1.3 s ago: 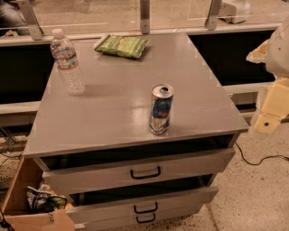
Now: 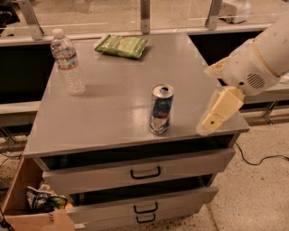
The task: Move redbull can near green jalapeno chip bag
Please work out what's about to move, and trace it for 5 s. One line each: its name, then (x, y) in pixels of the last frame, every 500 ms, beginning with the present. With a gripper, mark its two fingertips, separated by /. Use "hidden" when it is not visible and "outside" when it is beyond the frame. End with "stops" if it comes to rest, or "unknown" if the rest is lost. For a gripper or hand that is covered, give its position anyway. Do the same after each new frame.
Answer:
blue and silver Red Bull can: (161, 110) (161, 110) (160, 110) (161, 107) (167, 101) (181, 80) (186, 74) (183, 64) (179, 46) (174, 36) (169, 32)
robot gripper with yellow fingers: (201, 131)/(205, 71) (177, 134)/(185, 80) (156, 126)/(165, 87) (145, 113)/(152, 90) (149, 100)/(155, 86) (164, 78)/(170, 64) (169, 70)/(174, 56) (167, 61)/(173, 48) (164, 44)/(170, 32) (161, 33)/(168, 22) (156, 29)/(163, 19)

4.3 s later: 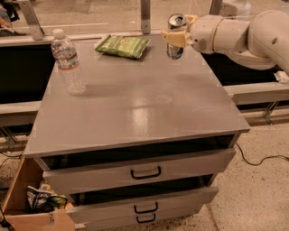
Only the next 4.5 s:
blue and silver Red Bull can: (176, 37) (171, 33) (165, 33) (159, 35) (154, 38) (150, 43) stops
robot gripper with yellow fingers: (163, 34)/(169, 23) (158, 30)/(165, 20) (153, 29)/(160, 20) (147, 30)/(155, 21) (142, 32)/(150, 23) (136, 35)/(148, 26) (133, 38)/(154, 25) (137, 40)/(165, 24) (163, 37)/(188, 15) (183, 35)/(205, 8)

